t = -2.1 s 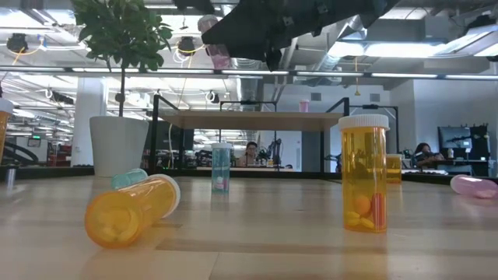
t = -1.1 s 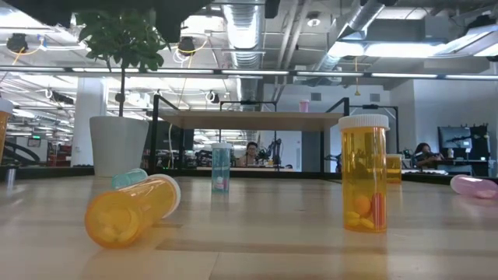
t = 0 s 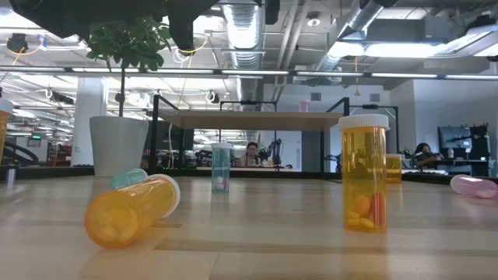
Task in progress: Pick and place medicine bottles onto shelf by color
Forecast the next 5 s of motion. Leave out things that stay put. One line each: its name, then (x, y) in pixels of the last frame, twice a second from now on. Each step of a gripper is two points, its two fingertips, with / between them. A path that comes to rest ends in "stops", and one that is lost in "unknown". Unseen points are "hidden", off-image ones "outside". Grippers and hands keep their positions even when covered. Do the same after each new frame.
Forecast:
small pink pill bottle: hidden hidden (219, 1) (220, 3) (219, 8) (219, 11) stops
robot's left gripper: outside outside (224, 4)/outside (223, 16)/(219, 4) (222, 23)/(219, 12) (221, 26)/(218, 15) stops
robot's right gripper: outside outside outside outside outside outside/(239, 3) outside outside outside/(219, 5) outside/(219, 2) outside

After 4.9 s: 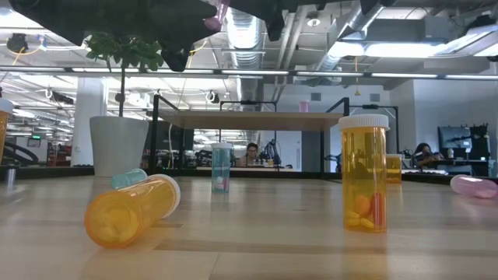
small pink pill bottle: (219, 12) (219, 14) (248, 32) (278, 51) (296, 72) (305, 98) (306, 104) stops
robot's left gripper: (220, 27)/(216, 15) (221, 28)/(217, 14) (218, 44)/(213, 21) (208, 42)/(205, 20) (207, 44)/(203, 22) (208, 40)/(204, 18) (208, 42)/(204, 20) (208, 42)/(204, 20) (208, 42)/(204, 19) (208, 39)/(204, 16) (211, 30)/(206, 5)
robot's right gripper: outside outside outside/(226, 8) (273, 30)/(276, 38) (292, 65)/(297, 70) (298, 90)/(304, 94) (299, 97)/(305, 101) (300, 101)/(307, 105) (310, 85)/(319, 92) (363, 70)/(371, 83) (448, 106)/(470, 112)

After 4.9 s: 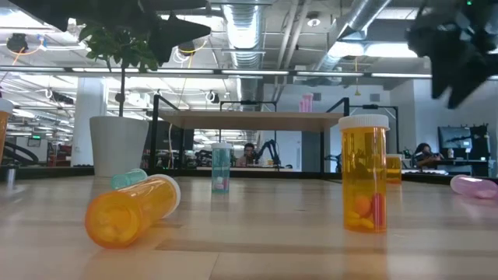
larger pink pill bottle: (474, 187) (474, 187) (474, 187) (475, 187) (450, 166) (402, 133) (346, 102) (309, 93) (307, 101) stops
robot's right gripper: (439, 101)/(458, 109) (464, 157)/(492, 164) (449, 176)/(481, 185) (449, 187)/(472, 194) (439, 178)/(455, 185) (354, 91)/(361, 101) (314, 51)/(321, 53) (300, 82)/(307, 83) (296, 90)/(303, 89) stops

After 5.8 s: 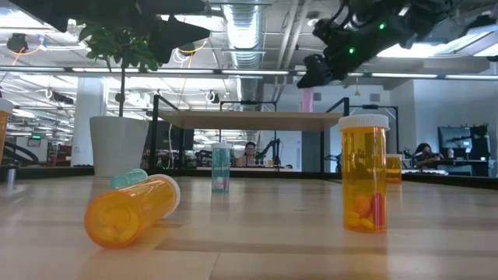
robot's left gripper: (209, 33)/(205, 10) (210, 33)/(204, 10) (209, 33)/(204, 9) (209, 33)/(204, 9) (210, 34)/(204, 10) (209, 38)/(203, 15) (210, 30)/(205, 7) (214, 14)/outside outside stops
robot's right gripper: (297, 84)/(307, 81) (314, 34)/(324, 37) outside (301, 3)/(302, 22) (266, 61)/(271, 74) (268, 79)/(273, 91) (339, 91)/(341, 104) (428, 84)/(422, 113) (392, 69)/(380, 98) (372, 68)/(358, 100) (379, 113)/(360, 134)

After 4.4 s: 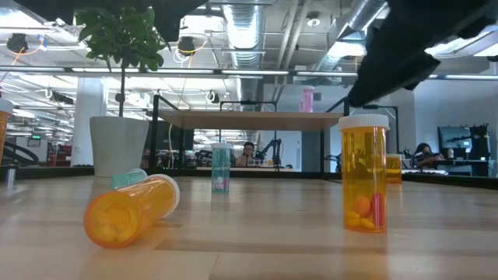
tall orange pill bottle with white cap: (364, 173) (362, 173) (362, 173) (362, 173) (362, 173) (361, 172) (347, 153) (281, 60) (270, 49) (265, 51) (265, 50)
robot's left gripper: outside outside outside outside (262, 5)/outside (260, 5)/outside (260, 11)/outside (274, 15)/outside (277, 30)/(273, 4) (273, 39)/(269, 15) (272, 34)/(270, 22)
robot's right gripper: (368, 75)/(357, 105) (380, 109)/(361, 132) (377, 109)/(357, 131) (464, 142)/(431, 157) (387, 238)/(377, 229) (336, 224)/(339, 216) (326, 201)/(328, 199) (263, 85)/(271, 90) (251, 79)/(259, 83) (247, 73)/(256, 79) (247, 73)/(255, 78)

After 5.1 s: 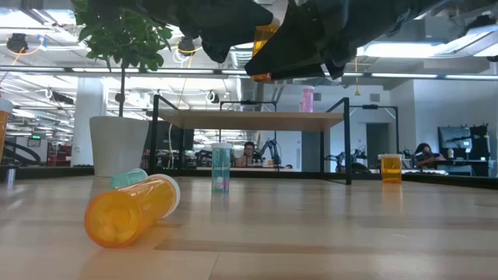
tall orange pill bottle with white cap: (265, 50) (270, 47) (287, 123) (301, 183) (301, 183) (302, 183) (305, 182) (309, 181) (317, 160) (345, 62) (363, 3)
robot's left gripper: (272, 33)/(270, 23) (274, 39)/(273, 30) (285, 32)/(286, 26) (283, 35)/(283, 31) (267, 70)/(267, 69) (294, 118)/(294, 117) (289, 178)/(293, 178) (276, 188)/(278, 191) (291, 177)/(292, 177) (336, 61)/(336, 55) outside
robot's right gripper: (247, 73)/(255, 78) (252, 66)/(266, 76) (316, 67)/(327, 73) (324, 94)/(336, 96) (340, 142)/(351, 143) (336, 132)/(342, 139) (358, 111)/(362, 119) (365, 98)/(369, 107) (368, 89)/(371, 101) (421, 2)/(414, 28) (412, 1)/(403, 31)

